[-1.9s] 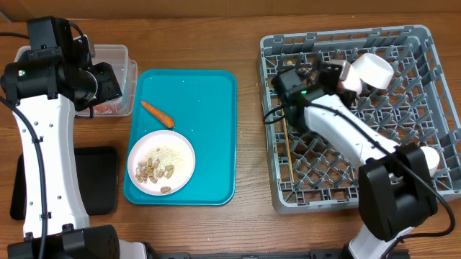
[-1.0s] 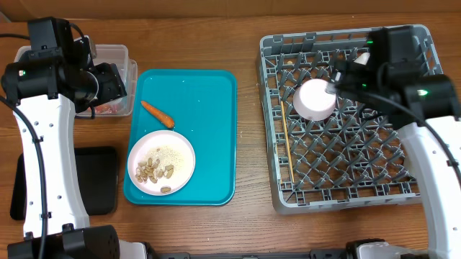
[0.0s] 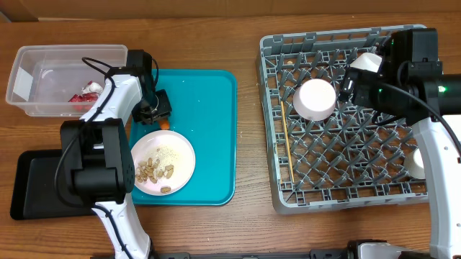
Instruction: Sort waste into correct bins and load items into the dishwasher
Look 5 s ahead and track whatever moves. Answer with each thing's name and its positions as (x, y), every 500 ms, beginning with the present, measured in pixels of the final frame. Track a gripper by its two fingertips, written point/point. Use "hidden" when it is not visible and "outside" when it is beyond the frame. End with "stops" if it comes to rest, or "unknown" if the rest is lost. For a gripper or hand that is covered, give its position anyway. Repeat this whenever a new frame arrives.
orange carrot: (158, 116) (128, 105) (93, 135) (82, 160) (86, 160) hidden (87, 145) (87, 145) (87, 145) (87, 145) hidden
pink plate: (161, 163) (161, 164) (161, 165) (161, 165) (161, 165) (161, 165) (162, 164) (165, 162) (164, 156) (161, 150) (147, 153)
black tray: (64, 183) (64, 183) (64, 183) (64, 180) (65, 174) stops
rice and peanuts: (159, 166) (159, 168) (158, 169) (158, 169) (158, 169) (158, 169) (160, 168) (164, 166) (163, 161) (161, 158) (147, 162)
robot's left gripper: (156, 119)/(166, 116) (150, 98)/(156, 96) (86, 142)/(92, 138) (87, 167)/(91, 161) (81, 161)/(96, 141) (121, 134)/(152, 116) (182, 152)/(213, 151) (188, 147)/(211, 146) (200, 142)/(200, 142) (194, 148)/(194, 148) (191, 151)/(191, 151)
robot's right gripper: (340, 94)/(381, 101) (340, 94)/(380, 102) (340, 94)/(381, 102) (340, 95)/(381, 102) (340, 96)/(381, 103) (340, 96)/(381, 104) (340, 100)/(381, 107) (340, 100)/(381, 107) stops

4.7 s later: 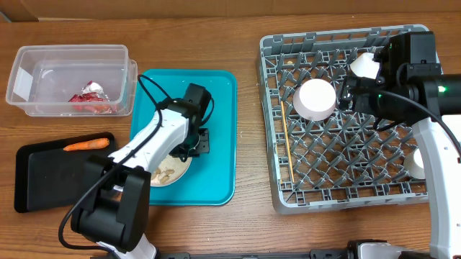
pink plate: (160, 154) (139, 152) (118, 151) (97, 149) (91, 147) (84, 146) (77, 144) (75, 135) (88, 138) (170, 122) (184, 137)
rice and peanuts: (160, 163) (139, 161) (118, 160) (97, 158) (90, 165) (83, 172) (76, 178) stops
robot's left gripper: (192, 154)/(192, 154) (190, 148)/(190, 148) (181, 136)/(181, 136) (129, 131)/(129, 131) (95, 130)/(95, 130) (84, 123)/(84, 123) (72, 126)/(72, 126) (71, 120)/(71, 120) (83, 121)/(83, 121) (204, 123)/(204, 123) (186, 123)/(222, 124)
robot's right gripper: (340, 103)/(381, 109) (340, 104)/(381, 110) (340, 104)/(381, 110) (340, 106)/(381, 111) (340, 107)/(381, 112) (340, 107)/(381, 112) (340, 107)/(381, 112) (340, 109)/(381, 114) (340, 109)/(381, 114) (308, 98)/(345, 98) (268, 102)/(302, 95)

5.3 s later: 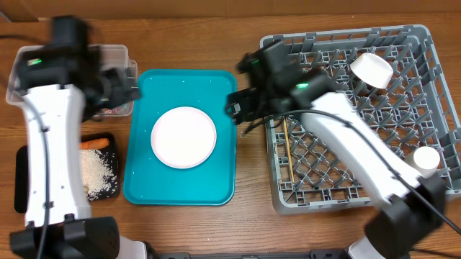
pink plate: (184, 137) (184, 137) (190, 150) (312, 52) (358, 88) (346, 88) stops
robot's left gripper: (103, 110)/(141, 94) (78, 118)/(113, 94) (78, 118)/(113, 95) (78, 116)/(112, 93) (76, 115)/(111, 92) (77, 115)/(112, 92) (96, 96)/(134, 81) (117, 135)/(156, 128) (106, 186)/(151, 183) (109, 193)/(153, 189) (109, 193)/(153, 189)
robot's right gripper: (227, 116)/(253, 106) (211, 140)/(225, 136) (225, 143)/(225, 143) (409, 52)/(409, 52) (405, 97)/(405, 97) (329, 97)/(358, 102) (317, 68)/(357, 73) (348, 111)/(387, 122) (351, 160)/(391, 170) (356, 148)/(397, 156) (338, 143)/(376, 142)

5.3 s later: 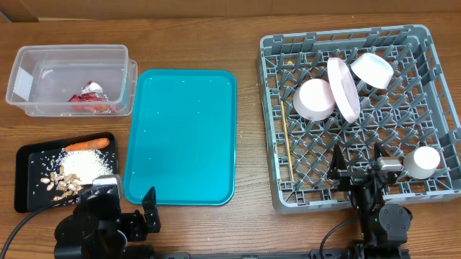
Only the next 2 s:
robot's left gripper: (109, 193)/(153, 189) (109, 193)/(153, 189) (114, 166)/(155, 163) (117, 155)/(155, 151) (117, 155)/(155, 151)

